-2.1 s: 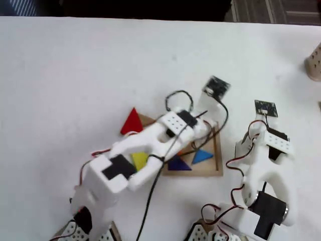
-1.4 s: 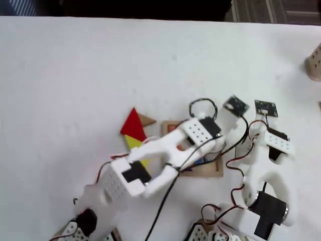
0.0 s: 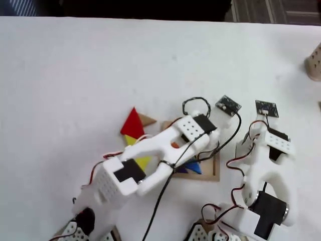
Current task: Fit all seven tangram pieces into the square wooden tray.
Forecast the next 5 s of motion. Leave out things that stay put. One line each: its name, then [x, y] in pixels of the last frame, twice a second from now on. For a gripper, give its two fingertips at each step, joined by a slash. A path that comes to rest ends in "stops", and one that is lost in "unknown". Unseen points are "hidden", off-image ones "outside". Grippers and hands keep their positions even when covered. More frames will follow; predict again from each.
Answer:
small blue triangle: [193, 167] [196, 169] [199, 170] [202, 171] stops
left gripper: [191, 156]/[194, 158] [191, 159]/[194, 161] [192, 162]/[195, 164] [193, 163]/[197, 165] [190, 156]/[194, 159] [176, 142]/[180, 145] [149, 139]/[154, 143] [127, 154]/[135, 163] [120, 166]/[129, 181] [120, 167]/[131, 187] [122, 167]/[131, 186]

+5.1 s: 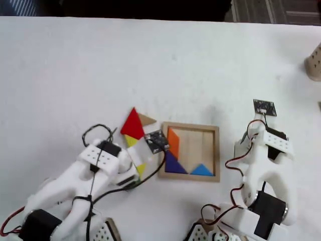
green square: [128, 175] [147, 160] [165, 145] [184, 130] hidden hidden hidden hidden [197, 149] [192, 156] [189, 163]
left gripper: [122, 167]/[130, 185] [140, 153]/[150, 169] [159, 138]/[170, 153] [178, 124]/[190, 138] [187, 130]/[199, 145] [195, 136]/[206, 151] [194, 139]/[205, 156] [197, 138]/[205, 150] [200, 138]/[206, 144] [195, 144]/[199, 148] [190, 152]/[195, 156]

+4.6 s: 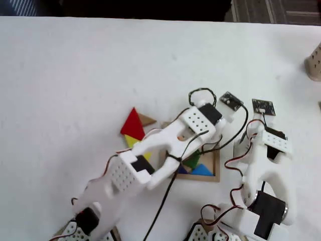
small brown triangle: [146, 120] [146, 120] hidden [146, 120] [146, 120] [146, 120] [146, 121] [146, 129] [147, 131] stops
left gripper: [193, 146]/[198, 149] [190, 154]/[194, 158] [182, 128]/[187, 131] [145, 96]/[150, 99] [120, 87]/[125, 89] [130, 101]/[135, 103] [140, 111]/[146, 113] [139, 120]/[151, 122] [138, 124]/[154, 127] [138, 125]/[157, 129] [137, 126]/[161, 130]

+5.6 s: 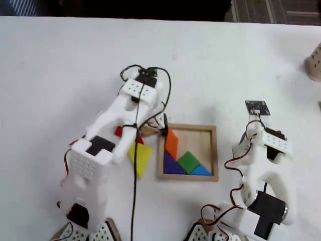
orange parallelogram: [171, 144] [169, 143] [167, 143] [167, 143] [167, 144] [167, 147] [168, 150] stops
purple triangle: [172, 166] [171, 165] [170, 165] [170, 165] [171, 166] [174, 169] [176, 172] stops
small blue triangle: [201, 171] [200, 168] [200, 165] [200, 165] [201, 166] [203, 166] stops
small brown triangle: [147, 131] [144, 131] [142, 131] [142, 131] [142, 131] [142, 131] [142, 131] [144, 133] [141, 127] hidden hidden
large red triangle: [129, 129] [126, 127] [123, 127] [123, 127] [122, 127] stops
left gripper: [136, 127]/[165, 132] [133, 125]/[160, 127] [129, 124]/[157, 124] [129, 125]/[157, 124] [130, 126]/[155, 125] [132, 126]/[153, 127] [133, 127]/[150, 130] [135, 128]/[150, 131] [132, 121]/[147, 123] [157, 135]/[171, 140] [171, 142]/[183, 149]

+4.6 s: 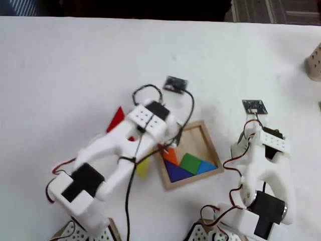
square wooden tray: [186, 154] [186, 154] [186, 154] [186, 154] [186, 154] [183, 154] [180, 154] stops
orange parallelogram: [168, 150] [168, 150] [168, 151] [168, 151] [169, 152] [165, 152] [162, 151] stops
purple triangle: [176, 172] [176, 172] [176, 172] [176, 172] [176, 172] [172, 172] stops
small blue triangle: [206, 167] [206, 167] [206, 167] [206, 167] [206, 167] [202, 167] [199, 167] stops
green square: [190, 163] [190, 163] [190, 163] [191, 164] [191, 164] [187, 164] stops
small brown triangle: hidden hidden hidden hidden [182, 149] [177, 149] [176, 149] [175, 150] [175, 150] hidden hidden
left gripper: [162, 138]/[176, 144] [173, 143]/[185, 150] [177, 145]/[191, 153] [176, 144]/[191, 153] [174, 144]/[187, 152] [161, 145]/[173, 152] [157, 144]/[167, 152] [153, 144]/[162, 151] [151, 143]/[156, 148] [173, 151]/[178, 155] [176, 150]/[181, 154]

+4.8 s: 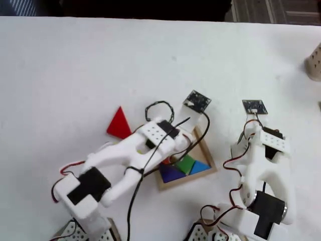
orange parallelogram: [161, 152] [161, 152] [160, 157] [160, 158] stops
purple triangle: [170, 173] [170, 173] [169, 174] [170, 177] [171, 179] stops
left gripper: [175, 151]/[180, 155] [178, 148]/[183, 153] [174, 158]/[179, 163] [175, 156]/[180, 161] [175, 154]/[180, 159] [176, 153]/[181, 158] [176, 154]/[181, 159] stops

